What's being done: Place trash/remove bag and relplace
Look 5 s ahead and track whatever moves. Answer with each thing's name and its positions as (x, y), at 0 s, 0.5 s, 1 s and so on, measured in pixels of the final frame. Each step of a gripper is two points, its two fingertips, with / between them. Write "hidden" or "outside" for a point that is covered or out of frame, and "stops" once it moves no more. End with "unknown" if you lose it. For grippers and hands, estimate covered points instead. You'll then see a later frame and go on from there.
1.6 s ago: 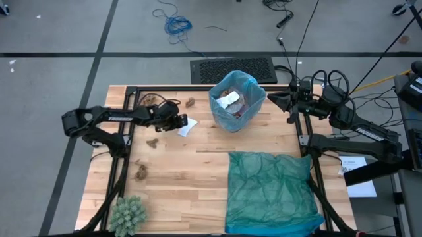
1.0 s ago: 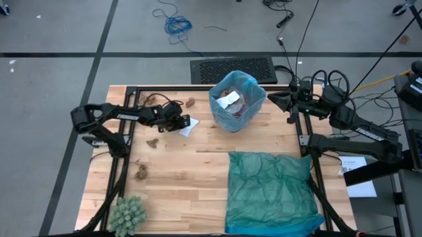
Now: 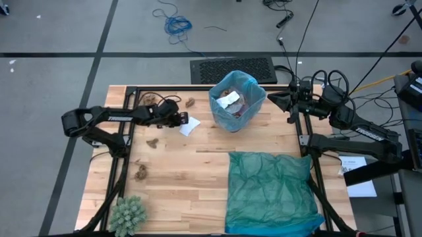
robot's left gripper: (183, 122)/(183, 122) (182, 123)/(185, 122) (182, 126)/(186, 126) (183, 123)/(187, 123) (184, 123)/(184, 123) (187, 123)/(187, 123) (181, 128)/(181, 128) (189, 101)/(189, 101) (189, 102)/(193, 104) (185, 106)/(190, 108) (190, 103)/(190, 103)
robot's right gripper: (267, 96)/(267, 96) (267, 96)/(267, 96) (267, 96)/(267, 96) (267, 96)/(267, 96) (267, 96)/(267, 96) (267, 96)/(267, 96) (261, 100)/(261, 100) (257, 101)/(257, 101) (258, 99)/(258, 99) stops

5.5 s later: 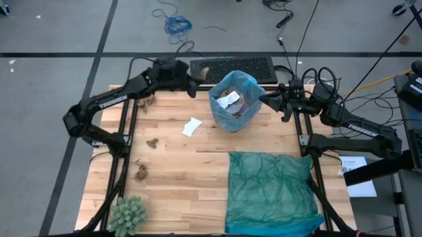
small brown fiber clump: (204, 74) (227, 69) (228, 82) (229, 95) stops
robot's left gripper: (204, 82)/(204, 82) (224, 78)/(224, 78) (226, 81)/(228, 85) (161, 82)/(166, 85) (154, 91)/(158, 93) (149, 93)/(153, 94) (149, 92)/(153, 93) (150, 92)/(158, 94) (147, 93)/(155, 94) (152, 97)/(160, 98) (176, 91)/(184, 91)

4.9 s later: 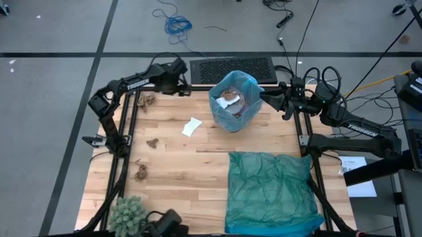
round brown fiber clump: (150, 100) (149, 100) (149, 99) (149, 99) (149, 99) (149, 99) (148, 99) (158, 99) (190, 80) (222, 64) (229, 83)
robot's left gripper: (174, 93)/(181, 94) (167, 98)/(175, 98) (161, 96)/(169, 97) (152, 87)/(159, 90) (149, 91)/(157, 94) (147, 92)/(155, 95) (150, 96)/(151, 97) (159, 96)/(159, 96) (187, 81)/(187, 81) (215, 67)/(215, 67) (239, 77)/(239, 77)

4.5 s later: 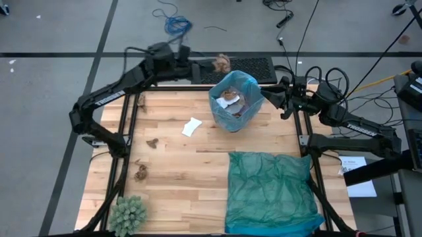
round brown fiber clump: (222, 64) (229, 83) (236, 102) (237, 109) (235, 108) stops
robot's left gripper: (215, 67)/(215, 67) (239, 77)/(239, 77) (238, 88)/(238, 89) (231, 91)/(233, 95) (222, 91)/(223, 92) (172, 70)/(172, 70) (153, 85)/(153, 85) (143, 91)/(143, 91) (150, 94)/(150, 94) (157, 82)/(157, 82) (171, 99)/(171, 99)

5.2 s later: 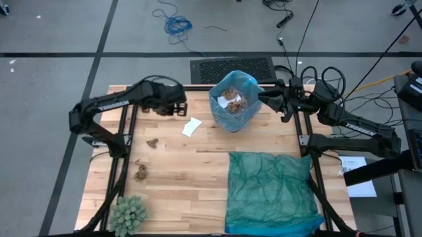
triangular brown fiber clump: (152, 143) (152, 143) (152, 143) (154, 142) (162, 140) hidden hidden (237, 102) stops
robot's left gripper: (171, 111)/(171, 111) (163, 140)/(163, 140) (154, 141)/(158, 142) (152, 145)/(158, 146) (170, 140)/(170, 140) (205, 106)/(205, 106) (223, 91)/(223, 91) (236, 96)/(237, 97) (222, 86)/(229, 87) (169, 90)/(174, 91) (148, 99)/(153, 101)
robot's right gripper: (258, 97)/(258, 94) (259, 105)/(258, 102) stops

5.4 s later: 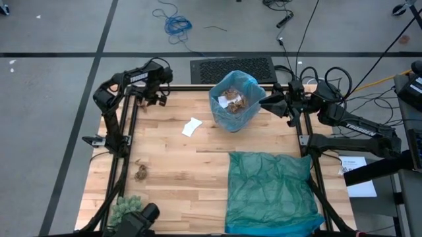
long brown fiber clump: (142, 103) (142, 103) (142, 103) (142, 103) (142, 103) (143, 102) hidden (212, 66) (225, 80) (239, 96) (243, 103)
robot's left gripper: (141, 104)/(147, 106) (141, 107)/(145, 109) (141, 108)/(146, 110) (141, 109)/(146, 112) (141, 109)/(145, 113) (143, 112)/(143, 112) (149, 109)/(149, 109) (194, 86)/(194, 86) (231, 100)/(231, 100) (238, 103)/(239, 104) (229, 91)/(230, 94)

